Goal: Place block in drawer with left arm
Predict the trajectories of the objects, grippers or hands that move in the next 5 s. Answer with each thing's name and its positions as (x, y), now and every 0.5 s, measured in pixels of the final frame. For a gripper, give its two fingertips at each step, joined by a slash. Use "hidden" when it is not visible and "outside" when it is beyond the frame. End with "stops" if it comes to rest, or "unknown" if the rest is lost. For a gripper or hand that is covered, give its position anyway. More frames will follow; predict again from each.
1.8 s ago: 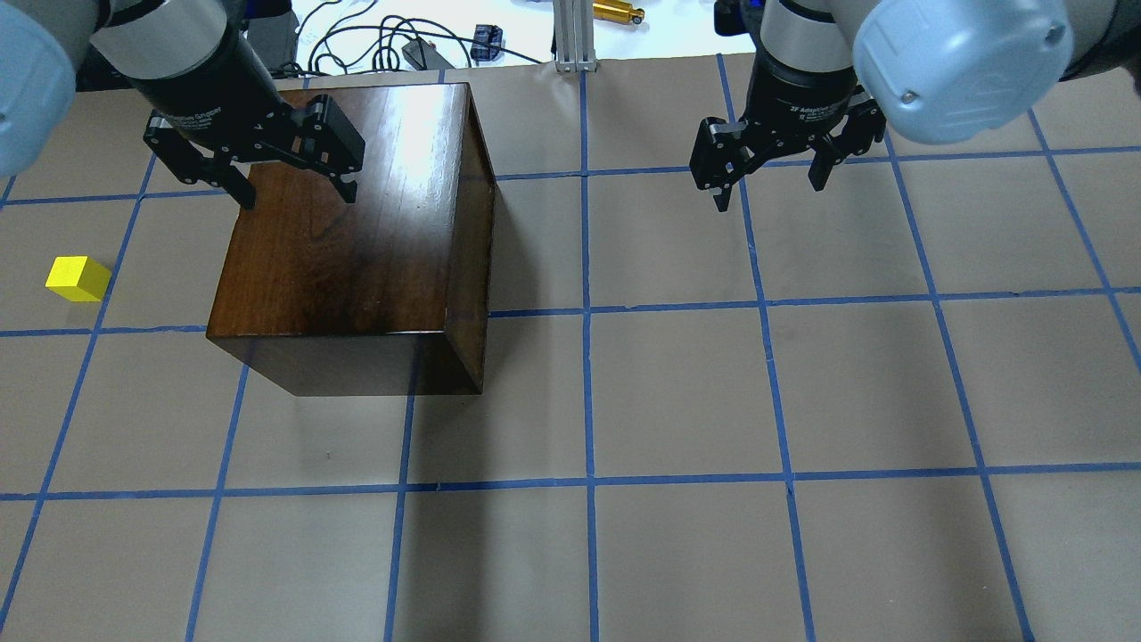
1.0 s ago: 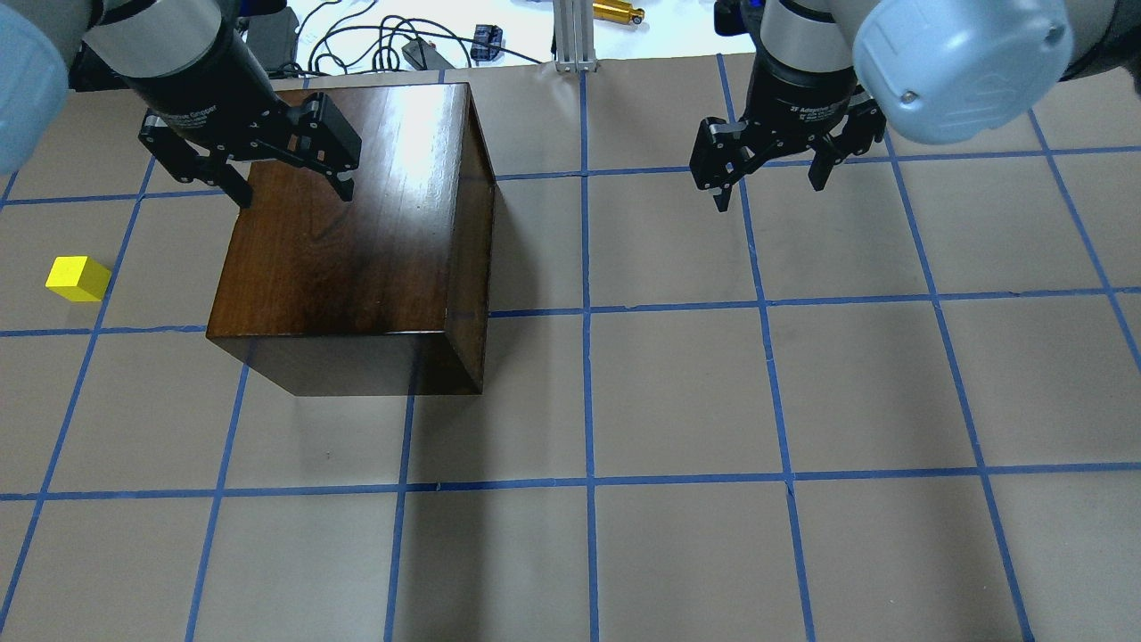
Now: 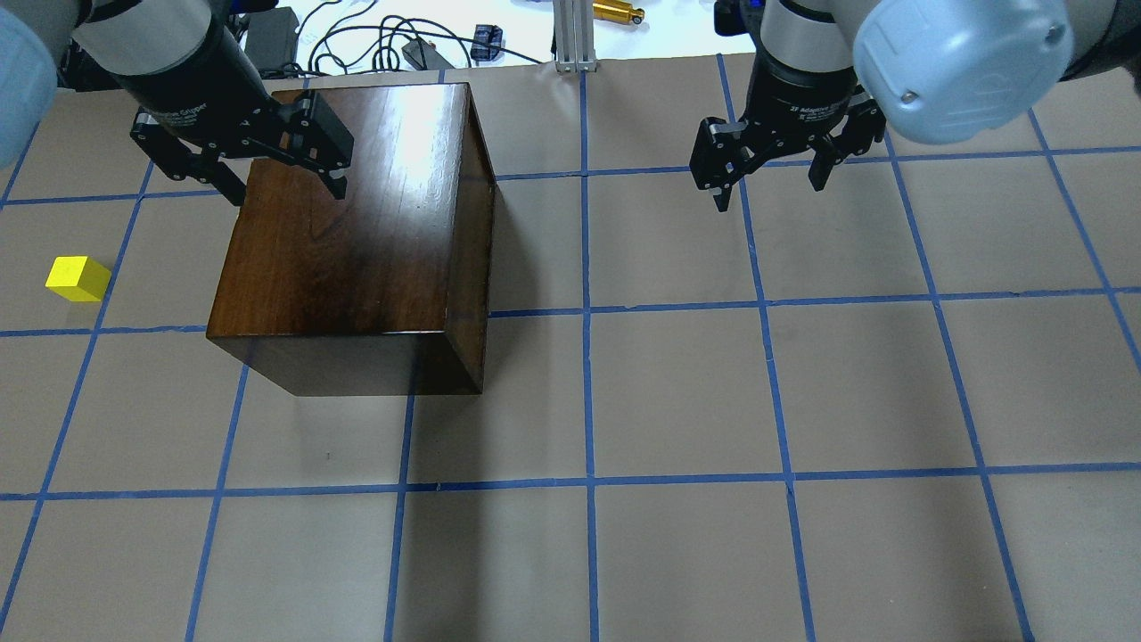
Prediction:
wooden drawer with metal handle: (342, 237) (342, 237) (342, 237) (342, 237) (342, 237) (342, 237) (342, 237) (342, 237) (336, 237) (312, 238) (280, 240)
robot's left gripper: (245, 197)/(338, 190) (146, 195)/(232, 190) (54, 229)/(128, 222) (81, 243)/(142, 240) (151, 241)/(196, 233) (184, 248)/(224, 237) (204, 251)/(240, 238) (211, 253)/(247, 239) (208, 250)/(244, 237) (178, 254)/(214, 240) (123, 272)/(161, 255)

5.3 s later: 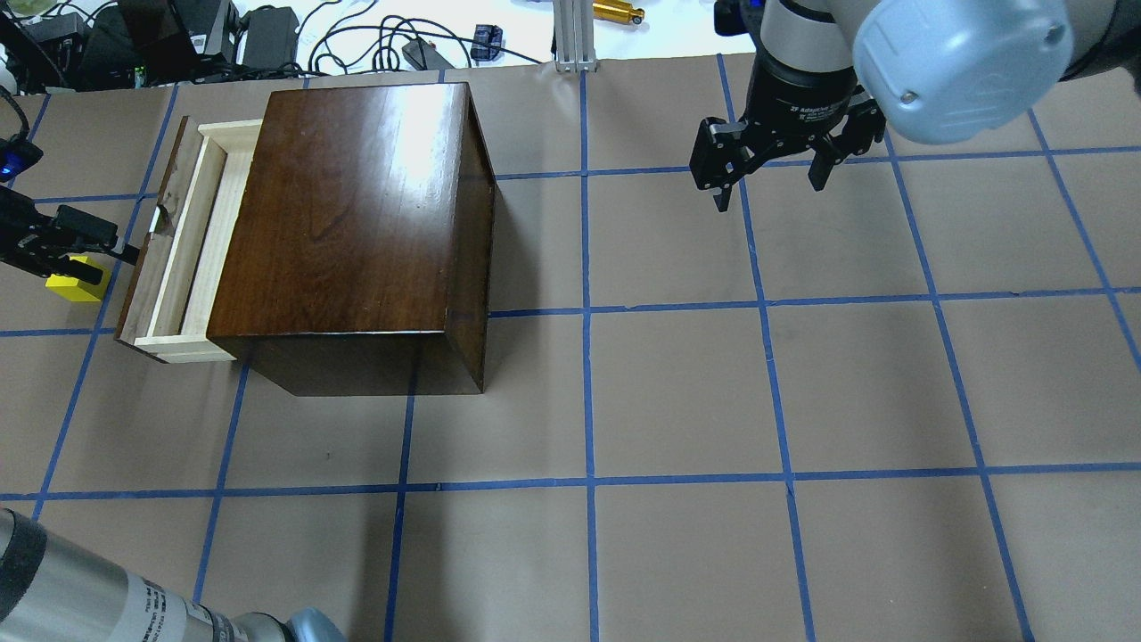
robot's left gripper: (104, 277)/(142, 259) (73, 268)/(115, 252) (7, 247)/(60, 238) outside/(37, 260) (10, 233)/(12, 283) (48, 233)/(28, 287) (75, 242)/(54, 294) (89, 250)/(68, 301) (98, 258)/(76, 308) stops

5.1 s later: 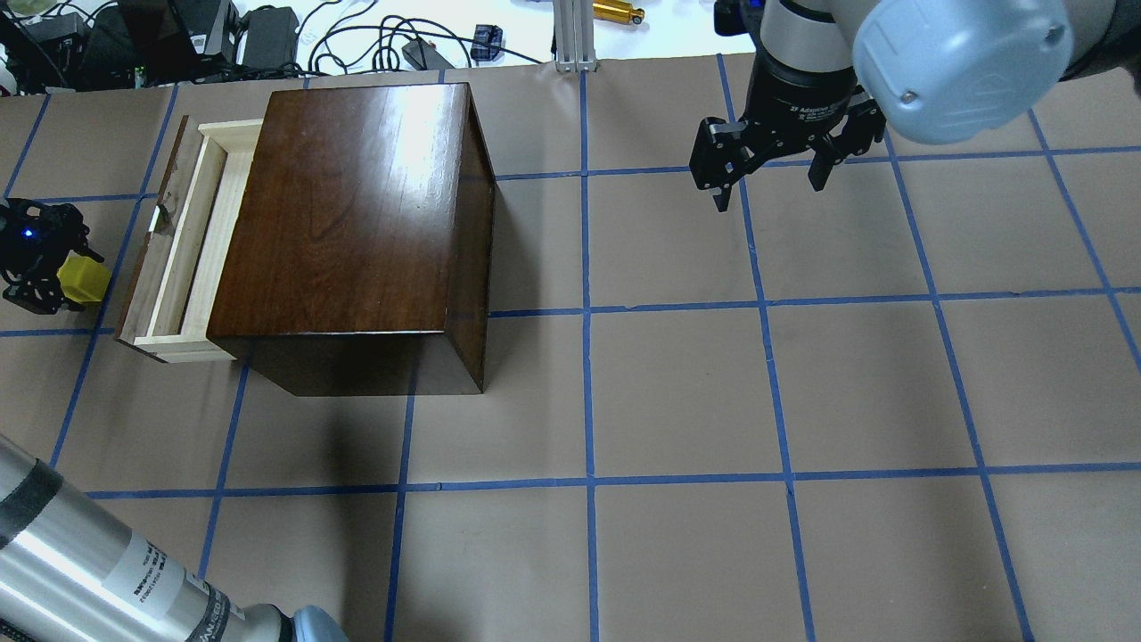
yellow block: (82, 278) (81, 278) (81, 278) (61, 266) (27, 240) (30, 195) (106, 207) (183, 219) (219, 225) stops
robot's left gripper: (98, 261)/(79, 309) (95, 271)/(83, 300) (94, 270)/(83, 300) (86, 263)/(74, 293) (35, 234)/(21, 267) (43, 186)/(31, 222) (178, 162)/(167, 196) (226, 202)/(217, 235) (215, 183)/(199, 241) (156, 154)/(149, 217) (153, 171)/(197, 216)

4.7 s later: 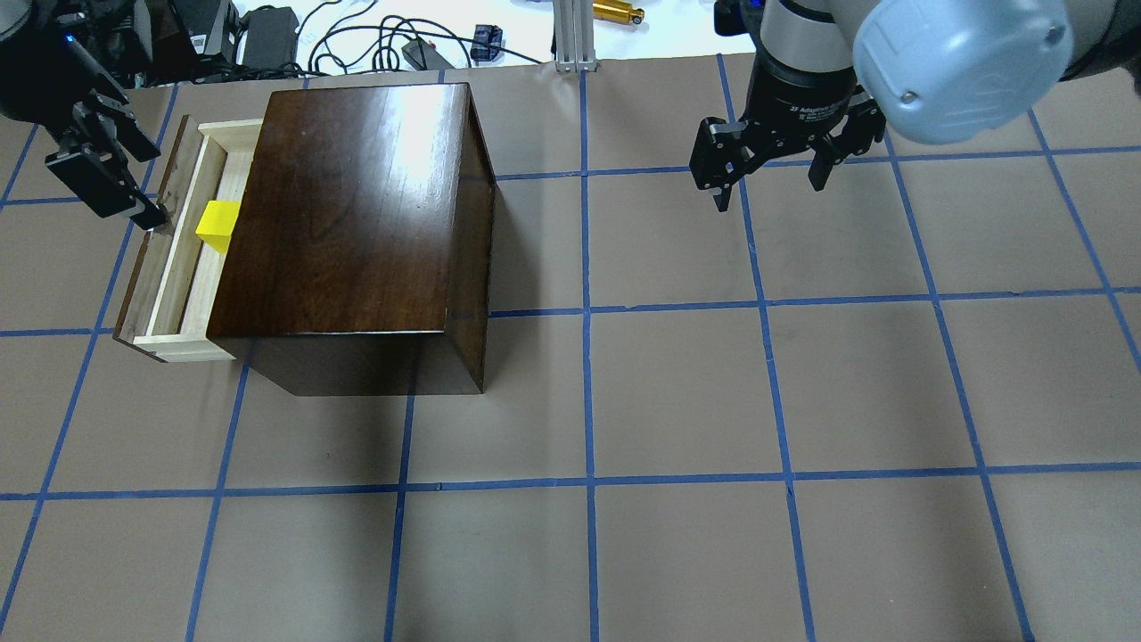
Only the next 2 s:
robot's left gripper: (151, 161)/(158, 222) (150, 168)/(217, 198) (201, 175)/(290, 174) (251, 200)/(342, 194) (257, 216)/(347, 210)

